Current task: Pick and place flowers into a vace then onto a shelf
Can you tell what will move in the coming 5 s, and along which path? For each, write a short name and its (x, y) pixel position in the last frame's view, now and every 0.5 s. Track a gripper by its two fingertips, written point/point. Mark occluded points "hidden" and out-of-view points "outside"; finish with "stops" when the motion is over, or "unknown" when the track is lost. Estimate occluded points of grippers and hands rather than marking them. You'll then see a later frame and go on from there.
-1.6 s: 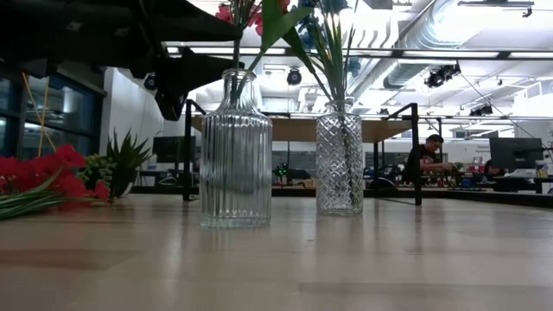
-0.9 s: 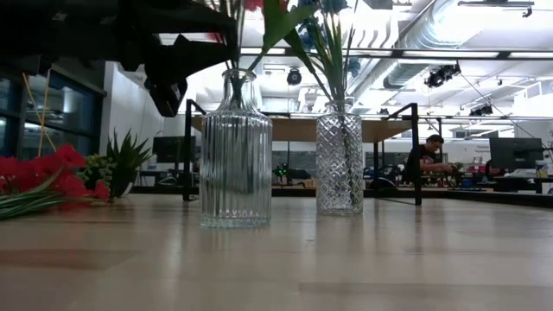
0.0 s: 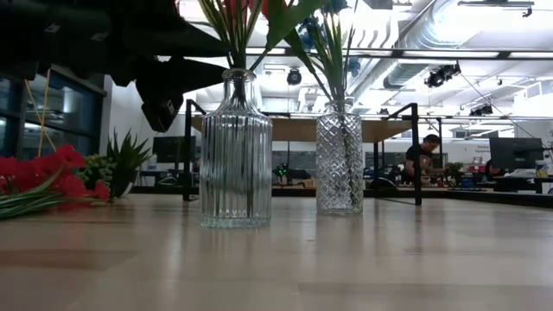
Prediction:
robot's left gripper: (231, 78)/(227, 49) (196, 62)/(187, 30) (188, 76)/(182, 48) (149, 143)/(143, 117) outside outside outside outside/(10, 90) outside outside outside

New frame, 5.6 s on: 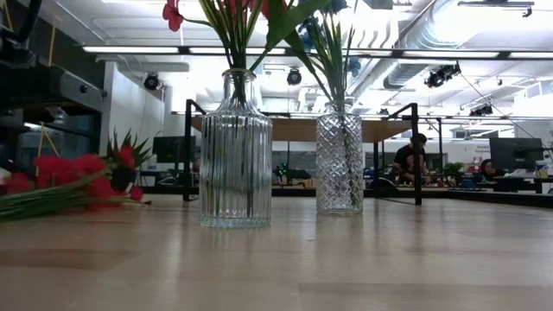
red flower bunch: (62, 189) (62, 142) (61, 95) (60, 48) (102, 33) (112, 13) (134, 3) hidden hidden hidden hidden
robot's left gripper: outside outside outside outside (29, 14)/(35, 13) outside outside outside outside outside outside

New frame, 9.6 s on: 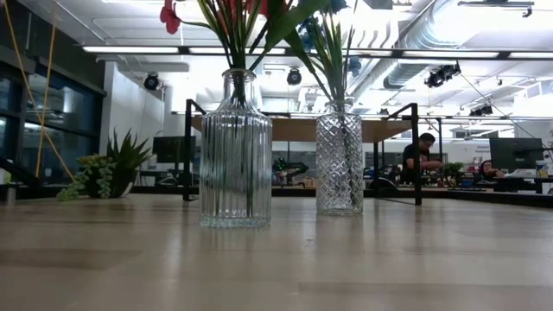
red flower bunch: (233, 39) (233, 39) (232, 39) (229, 38) (224, 36) (216, 33) (206, 31) (194, 30) (185, 29) stops
red flower bunch: (267, 19) (270, 23) (270, 27) (267, 29) (259, 29) (247, 27) (233, 25) (219, 25) (207, 24) stops
ribbed glass vase: (237, 155) (237, 155) (237, 155) (235, 155) (229, 155) (219, 152) (207, 150) (194, 148) (184, 146) stops

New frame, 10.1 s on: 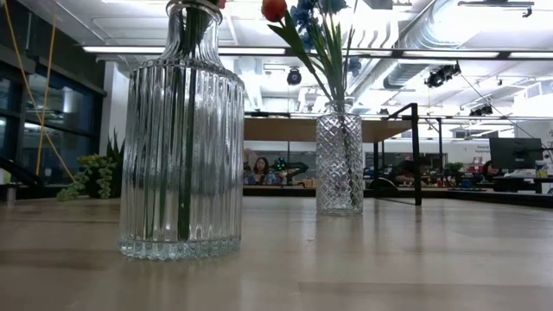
robot's left gripper: outside outside outside outside outside outside outside outside outside outside (39, 193)/(133, 126)

